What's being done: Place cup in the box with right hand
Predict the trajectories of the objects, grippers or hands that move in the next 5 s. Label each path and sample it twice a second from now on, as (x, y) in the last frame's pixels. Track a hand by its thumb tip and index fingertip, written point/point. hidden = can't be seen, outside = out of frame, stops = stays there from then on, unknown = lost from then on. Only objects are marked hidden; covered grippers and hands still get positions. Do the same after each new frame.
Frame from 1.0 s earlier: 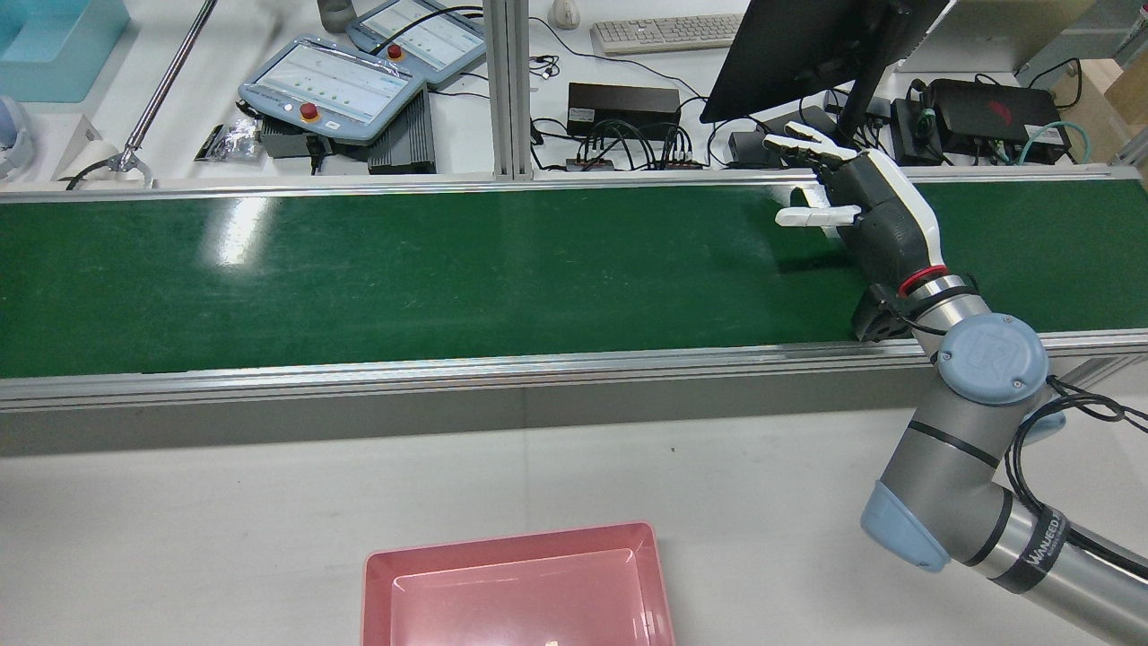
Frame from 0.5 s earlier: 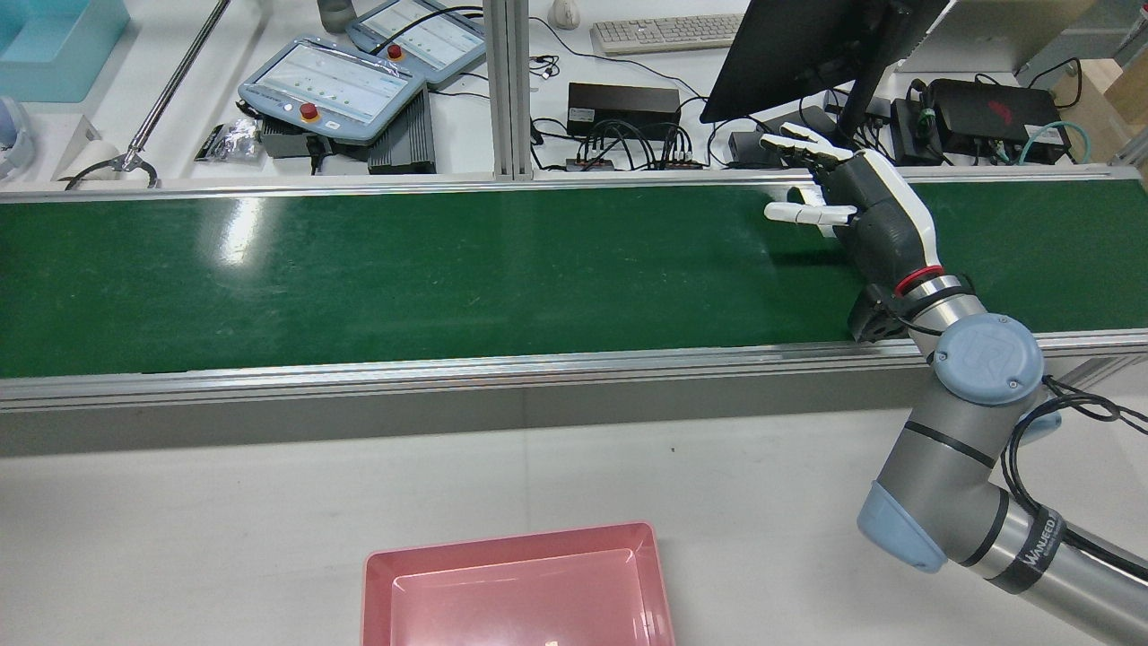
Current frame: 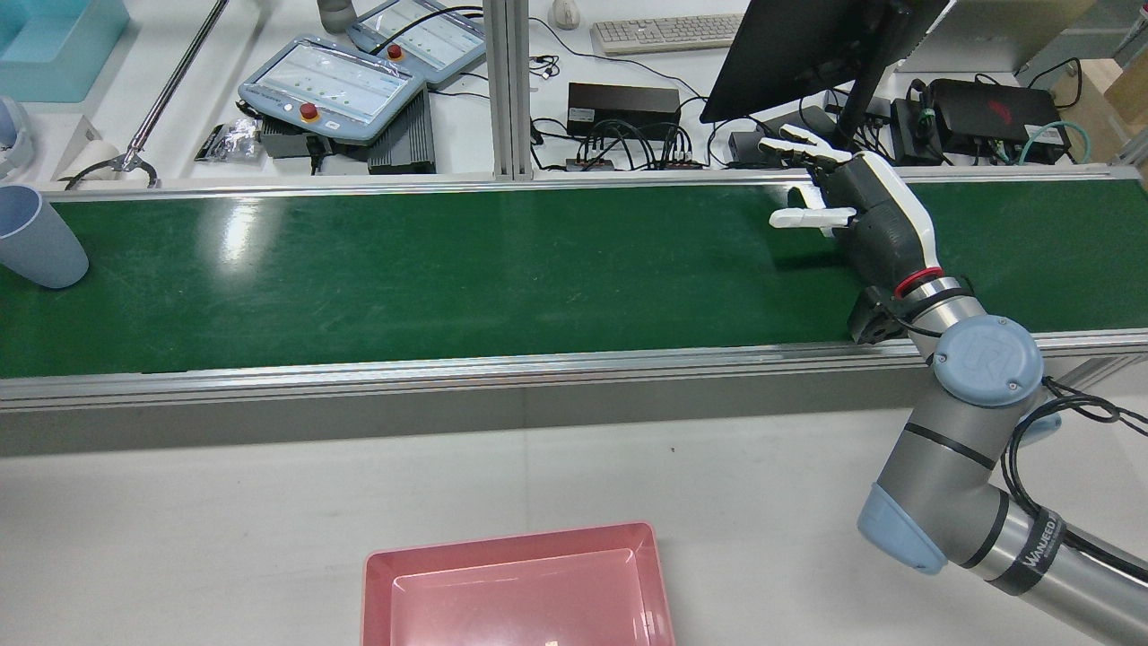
light blue plastic cup: (34, 235) (74, 234) (169, 231) (272, 228) (373, 224) (440, 222) (540, 219) (596, 217) (670, 216) (763, 212) (798, 209)
five-fingered robot hand: (771, 219)/(761, 142) (771, 219)/(761, 142) (770, 218)/(762, 144) (759, 214)/(757, 145) (759, 221)/(753, 147) (761, 226)/(753, 148) (753, 226)/(748, 151) (759, 235)/(746, 154) (754, 231)/(744, 155) (753, 227)/(746, 159) (764, 234)/(760, 169)

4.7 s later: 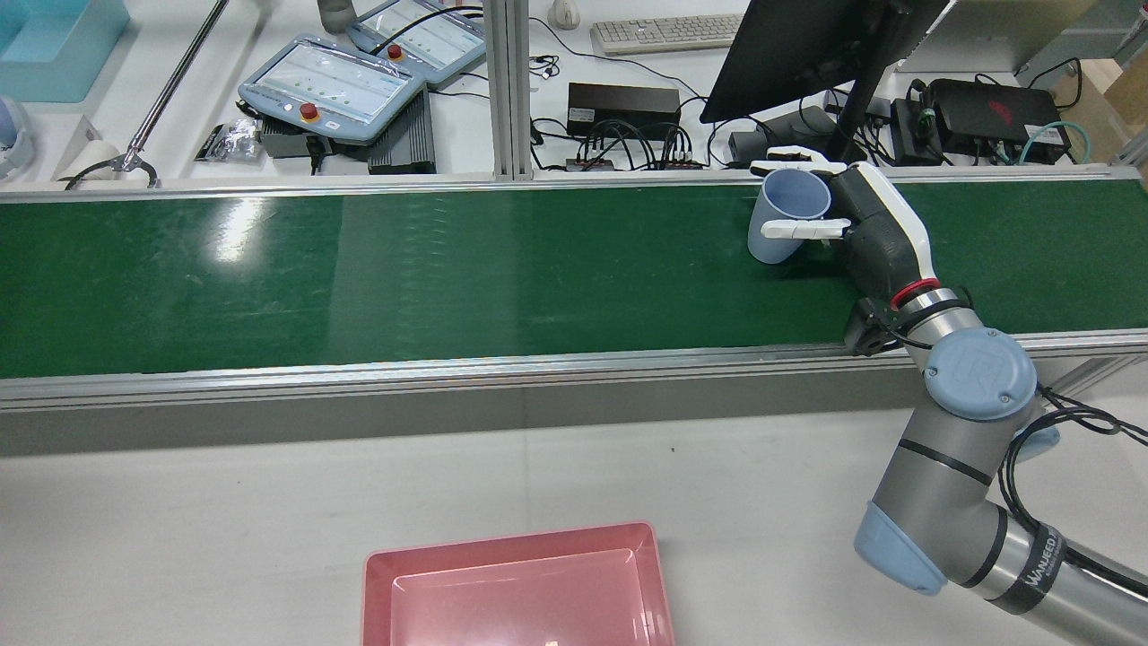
light blue plastic cup: (787, 214) (804, 209) (762, 265) (721, 322) (651, 443) (572, 574) (544, 582) (473, 602) (438, 608) (438, 603) (439, 599)
five-fingered robot hand: (762, 230)/(752, 165) (763, 242)/(764, 176) (725, 312)/(710, 232) (687, 383)/(657, 288) (623, 508)/(584, 412) (549, 641)/(503, 544) (537, 644)/(479, 551) (519, 644)/(457, 500) (603, 583)/(525, 398) (740, 425)/(664, 274) (830, 291)/(770, 183)

